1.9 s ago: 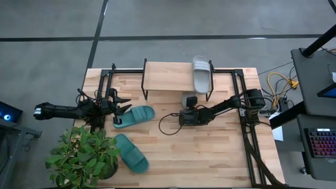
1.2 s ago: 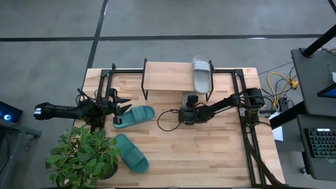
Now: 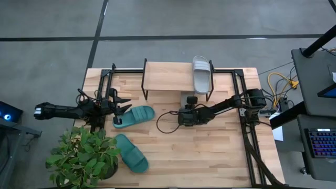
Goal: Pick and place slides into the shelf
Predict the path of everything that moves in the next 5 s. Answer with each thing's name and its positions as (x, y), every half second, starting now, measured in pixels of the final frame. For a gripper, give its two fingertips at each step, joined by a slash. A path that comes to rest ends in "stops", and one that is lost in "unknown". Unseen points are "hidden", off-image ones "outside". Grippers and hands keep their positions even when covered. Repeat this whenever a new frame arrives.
light gray slide: (188, 101) (188, 101) (188, 104) (188, 110) (187, 119) (184, 126) (181, 127) (179, 123) (178, 122) (178, 118) (178, 112)
robot's right gripper: (185, 108)/(185, 106) (185, 111)/(185, 110) (185, 117)/(186, 116) (185, 125)/(186, 123) (186, 135)/(186, 133) (187, 143)/(186, 141) (185, 147)/(186, 146) (185, 145)/(185, 144) (185, 145)/(185, 144) (185, 144)/(185, 143) (181, 134)/(181, 132)

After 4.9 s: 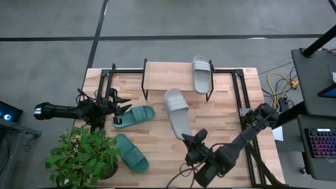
light gray slide: (177, 114) (178, 103) (180, 96) (181, 96) (181, 93) (182, 88) (183, 88) (183, 85) (183, 80) (183, 74) (182, 74)
robot's right gripper: (182, 136)/(182, 135) (180, 124)/(180, 123) (180, 116)/(180, 115) (180, 116)/(181, 115) (180, 113)/(180, 111) (180, 108)/(181, 106) (180, 106)/(181, 105) (180, 104)/(180, 103) (179, 96)/(179, 95) (179, 92)/(179, 91) (179, 91)/(179, 90)

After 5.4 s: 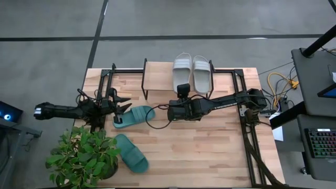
robot's right gripper: (179, 91)/(179, 90) (179, 91)/(179, 90) (182, 88)/(182, 87) (183, 87)/(183, 86) (182, 89)/(182, 88) (179, 90)/(179, 89) (182, 91)/(182, 90) (183, 91)/(183, 90) (184, 93)/(185, 90) (185, 98)/(185, 94) (183, 100)/(184, 96)

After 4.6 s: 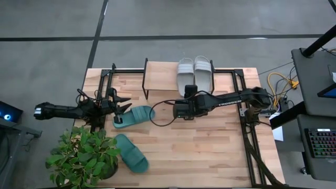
robot's right gripper: (185, 101)/(185, 97) (183, 99)/(183, 94) (187, 87)/(187, 82) (184, 79)/(183, 74) (185, 77)/(184, 73) (186, 72)/(186, 70) (186, 69)/(186, 69) (187, 68)/(187, 67) (188, 65)/(188, 64) (190, 67)/(190, 67) (190, 67)/(190, 66)

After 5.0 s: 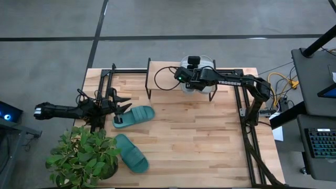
robot's left gripper: (131, 100)/(132, 103) (131, 100)/(132, 103) (131, 100)/(132, 103) (131, 100)/(132, 103) (131, 100)/(132, 103) (131, 100)/(132, 103) (130, 99)/(130, 102) (131, 106)/(130, 109) (135, 108)/(134, 110) (135, 106)/(135, 108) (134, 109)/(135, 111)
robot's right gripper: (190, 67)/(190, 66) (191, 68)/(191, 64) (192, 68)/(193, 63) (189, 78)/(190, 75) (188, 107)/(188, 105) (187, 119)/(187, 116) stops

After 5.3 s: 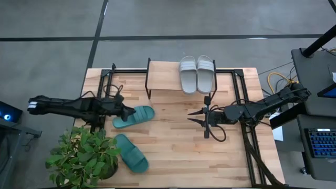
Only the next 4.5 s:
robot's left gripper: (135, 109)/(136, 111) (137, 118)/(137, 120) (140, 116)/(143, 119) (136, 117)/(139, 120) (136, 117)/(139, 119) (134, 118)/(138, 120) (139, 116)/(143, 118) (142, 117)/(145, 119) (143, 123)/(143, 123) (142, 127)/(142, 127)
robot's right gripper: (187, 118)/(187, 115) (187, 118)/(187, 115) (187, 118)/(187, 115) (187, 118)/(187, 115) (187, 118)/(187, 115) (187, 118)/(187, 115) (187, 118)/(187, 115) (187, 118)/(187, 115) (187, 118)/(187, 115) (188, 133)/(187, 131)

